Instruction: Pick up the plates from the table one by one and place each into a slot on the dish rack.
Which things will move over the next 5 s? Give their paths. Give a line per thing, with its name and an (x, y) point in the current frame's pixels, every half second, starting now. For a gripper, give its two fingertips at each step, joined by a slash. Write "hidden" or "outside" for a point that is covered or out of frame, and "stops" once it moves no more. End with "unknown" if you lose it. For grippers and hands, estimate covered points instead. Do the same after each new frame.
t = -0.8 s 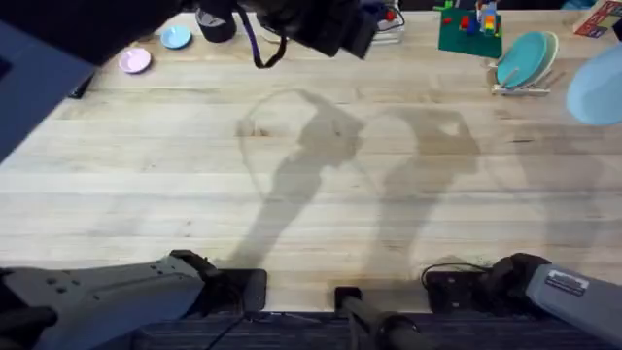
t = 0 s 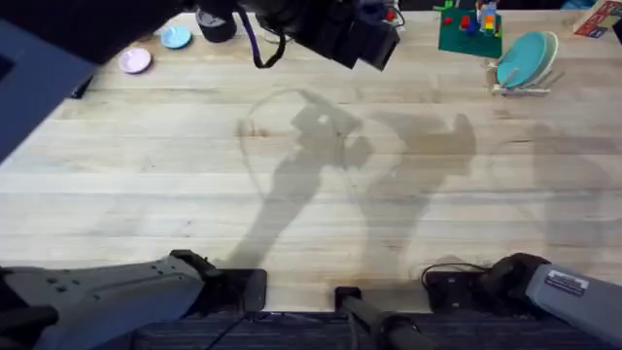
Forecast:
large light blue plate: hidden (620, 50) (614, 19) (613, 21) (609, 23) (595, 29) (573, 47) (561, 56) (551, 59) (547, 60) (546, 61)
robot's right gripper: outside outside outside outside outside outside (595, 29)/(595, 29) (580, 42)/(580, 42) (575, 41)/(585, 41) (578, 41)/(597, 41) (620, 14)/outside

